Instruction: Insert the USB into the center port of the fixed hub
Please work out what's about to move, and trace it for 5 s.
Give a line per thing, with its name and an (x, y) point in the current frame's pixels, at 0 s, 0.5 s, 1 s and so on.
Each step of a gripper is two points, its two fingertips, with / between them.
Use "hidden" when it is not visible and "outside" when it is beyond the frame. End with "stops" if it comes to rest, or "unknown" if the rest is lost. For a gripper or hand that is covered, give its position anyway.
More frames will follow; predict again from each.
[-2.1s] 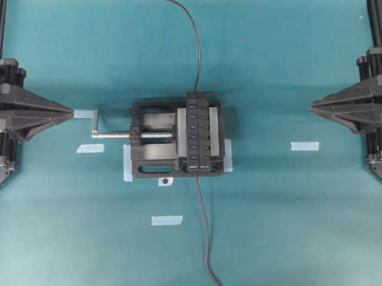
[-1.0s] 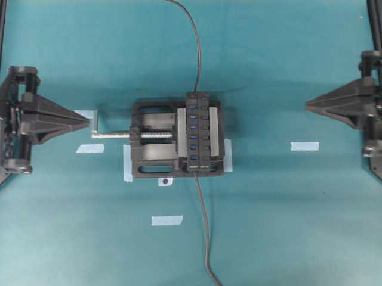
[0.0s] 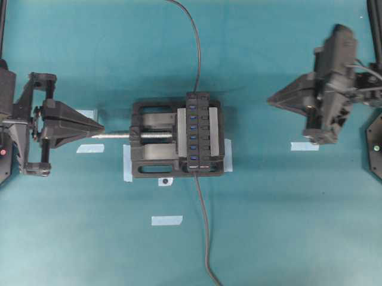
robot's right gripper: (270, 100)/(270, 100) (245, 95)/(245, 95) (223, 95)/(223, 95) (211, 92)/(211, 92) (206, 92)/(206, 92) (203, 89)/(203, 86) (199, 108)/(204, 74) (197, 107)/(202, 75) (190, 109)/(194, 76) (189, 109)/(193, 79) (189, 104)/(192, 84)

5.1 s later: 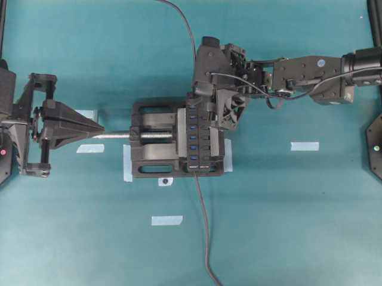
black USB plug with cable: (193, 95) (193, 95) (193, 95) (193, 95) (193, 95) (193, 95) (191, 95) (191, 102) (191, 108) (191, 114) (190, 119)
robot's right gripper: (189, 103)/(192, 84) (190, 99)/(191, 90) (190, 97)/(191, 94) (190, 97)/(191, 94) (191, 98)/(191, 94) (191, 97)/(192, 94) (191, 94)/(191, 90) (190, 102)/(191, 98) (190, 108)/(190, 104) (193, 116)/(194, 112) (190, 119)/(190, 115)

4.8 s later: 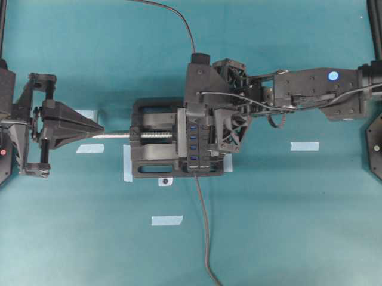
black USB plug with cable: (190, 117) (190, 123) (190, 125) stops
robot's right gripper: (191, 116)/(191, 113) (190, 121)/(190, 117) (190, 124)/(190, 120) (189, 125)/(189, 121) (189, 125)/(189, 122) (189, 125)/(190, 121) (192, 126)/(192, 123) (191, 127)/(192, 123) (192, 127)/(193, 124) (195, 128)/(195, 124) (196, 129)/(196, 125)

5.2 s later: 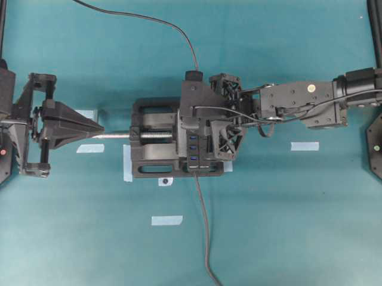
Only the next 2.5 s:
robot's right gripper: (197, 129)/(197, 125) (197, 129)/(198, 126) (197, 129)/(198, 125) (198, 138)/(199, 118) (198, 140)/(200, 112) (199, 140)/(201, 111)

